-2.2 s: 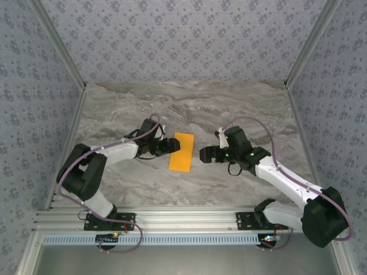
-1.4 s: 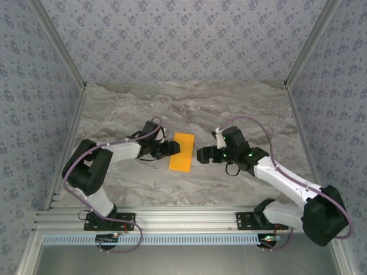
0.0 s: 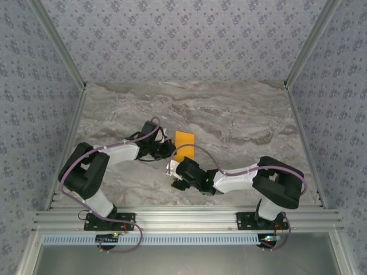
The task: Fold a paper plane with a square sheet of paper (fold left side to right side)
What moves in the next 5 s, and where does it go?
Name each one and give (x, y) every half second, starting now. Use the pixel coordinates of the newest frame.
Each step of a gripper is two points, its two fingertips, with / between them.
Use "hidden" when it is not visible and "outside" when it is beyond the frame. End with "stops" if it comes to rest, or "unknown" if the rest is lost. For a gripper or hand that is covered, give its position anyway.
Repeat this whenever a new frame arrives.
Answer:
robot's left gripper: (177, 153)/(177, 153) (176, 154)/(176, 154) (172, 157)/(176, 155) (174, 141)/(176, 140) (188, 143)/(189, 143) (187, 147)/(188, 147) stops
robot's right gripper: (175, 179)/(182, 163) (176, 169)/(179, 163) (177, 167)/(177, 167) (179, 168)/(179, 168) (180, 167)/(180, 167) (184, 163)/(184, 163) (191, 158)/(191, 158) stops

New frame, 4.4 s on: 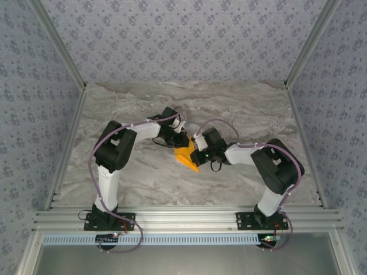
robot's left gripper: (188, 147)/(188, 147) (188, 147)/(189, 147) (184, 138)/(187, 138) (181, 151)/(182, 151) (185, 156)/(185, 156) (183, 160)/(184, 160) stops
robot's right gripper: (191, 158)/(191, 158) (191, 158)/(191, 158) (190, 159)/(190, 159) (189, 159)/(189, 159) (188, 159)/(188, 159) (188, 159)/(188, 159) (191, 155)/(196, 153) (186, 165)/(189, 165) (185, 169)/(188, 169) (187, 170)/(189, 170) (195, 177)/(195, 177)

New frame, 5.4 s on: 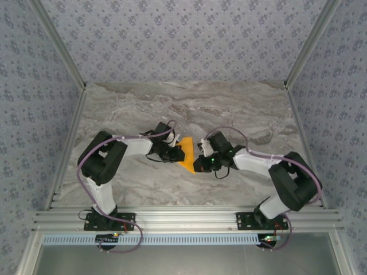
robot's left gripper: (184, 160)/(184, 160) (184, 160)/(185, 160) (189, 166)/(190, 166) (189, 168)/(189, 168) (182, 162)/(182, 162) (172, 154)/(172, 154) (171, 150)/(171, 150) (182, 156)/(182, 156) (183, 156)/(183, 156) (183, 156)/(183, 156) (170, 145)/(176, 144)
robot's right gripper: (193, 170)/(193, 170) (193, 171)/(193, 171) (193, 171)/(193, 171) (193, 171)/(193, 171) (192, 170)/(192, 170) (191, 170)/(191, 170) (190, 169)/(190, 169) (190, 170)/(190, 170) (193, 171)/(193, 171) (195, 174)/(195, 174) (198, 160)/(203, 160)

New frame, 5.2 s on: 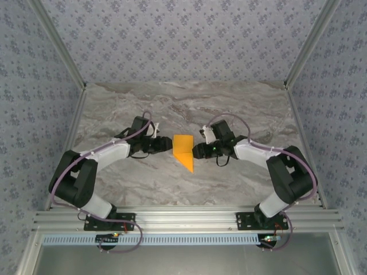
robot's left gripper: (166, 148)/(173, 146) (170, 154)/(177, 151) (177, 150)/(182, 148) (179, 147)/(183, 144) (179, 145)/(184, 142) (178, 146)/(183, 143) (171, 140)/(178, 136) (171, 153)/(177, 150) (181, 150)/(186, 148) (182, 151)/(188, 149) (184, 152)/(189, 150)
robot's right gripper: (193, 154)/(199, 153) (189, 155)/(195, 154) (194, 151)/(203, 149) (183, 167)/(192, 161) (183, 164)/(191, 159) (186, 163)/(190, 160) (187, 163)/(188, 162) (191, 163)/(192, 163) (192, 163)/(193, 163) stops

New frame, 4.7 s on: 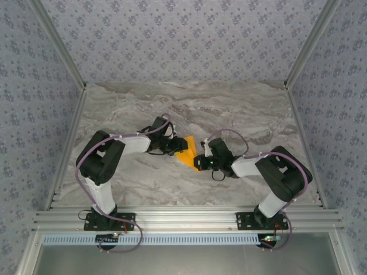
robot's left gripper: (183, 151)/(188, 149) (184, 152)/(189, 149) (184, 152)/(190, 149) (184, 152)/(190, 149) (184, 152)/(190, 149) (184, 152)/(190, 149) (184, 152)/(190, 149) (184, 152)/(190, 149) (184, 152)/(190, 149) (184, 152)/(190, 149) (189, 146)/(191, 145)
robot's right gripper: (194, 162)/(194, 162) (194, 162)/(194, 162) (193, 161)/(194, 161) (194, 152)/(198, 153) (191, 152)/(194, 153) (192, 152)/(192, 152) (195, 153)/(195, 153) stops

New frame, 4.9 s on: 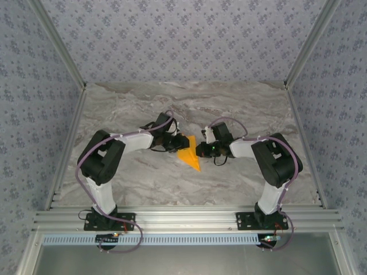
robot's right gripper: (196, 153)/(196, 153) (195, 153)/(195, 153) (195, 153)/(195, 153) (198, 150)/(201, 150) (190, 161)/(192, 161) (192, 163)/(193, 163) (194, 165)/(195, 165) (197, 171)/(197, 171) (200, 174)/(200, 174) (202, 172)/(202, 172) (197, 165)/(197, 165)

